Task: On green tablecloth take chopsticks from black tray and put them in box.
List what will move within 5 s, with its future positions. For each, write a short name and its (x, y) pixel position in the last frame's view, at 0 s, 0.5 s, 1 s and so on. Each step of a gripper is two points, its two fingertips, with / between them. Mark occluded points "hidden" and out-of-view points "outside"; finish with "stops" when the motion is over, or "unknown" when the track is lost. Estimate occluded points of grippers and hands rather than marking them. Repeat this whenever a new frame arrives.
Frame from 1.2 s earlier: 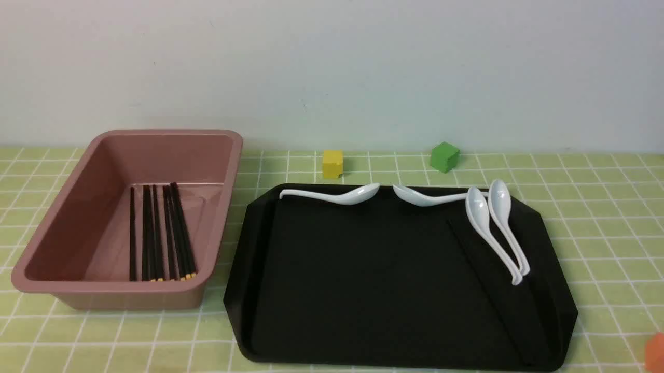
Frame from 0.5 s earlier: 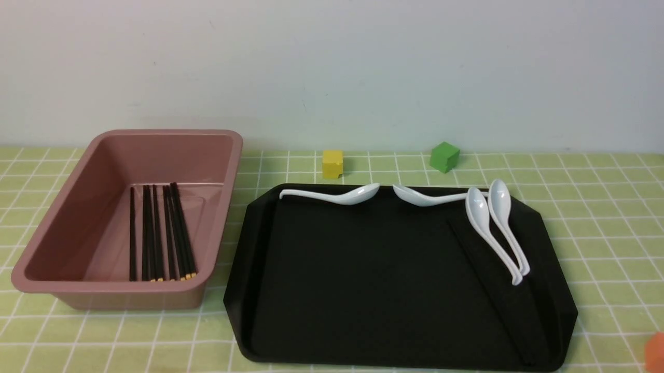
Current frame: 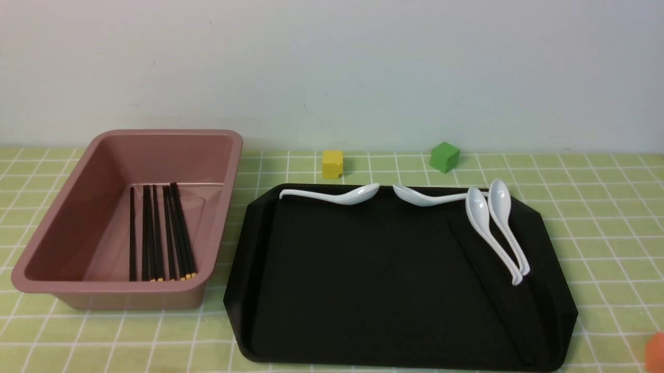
black chopsticks: (487, 289) (487, 289) (487, 289) (487, 289) (487, 289) (489, 279) (443, 239) (210, 156) (148, 197) (153, 231) (151, 233)
robot's right gripper: outside outside outside outside (500, 318)/(531, 310) (510, 342)/(519, 339) (490, 277)/(500, 275) (232, 217)/(242, 214) (153, 231)/(175, 223) (265, 163)/(271, 159) outside

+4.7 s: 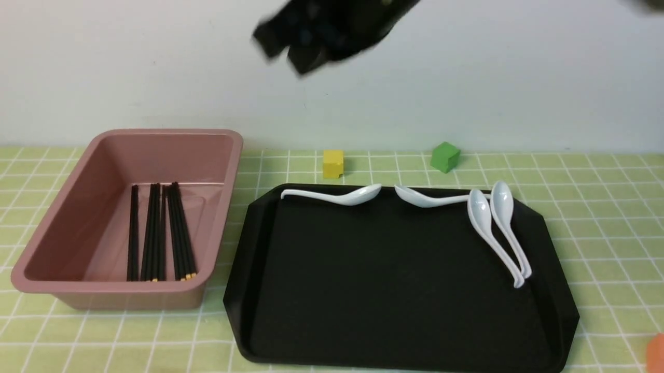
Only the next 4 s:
robot's right gripper: (310, 49)/(310, 49) outside (659, 266)/(660, 264) (606, 344)/(607, 342) (632, 362)/(635, 360) outside outside stops

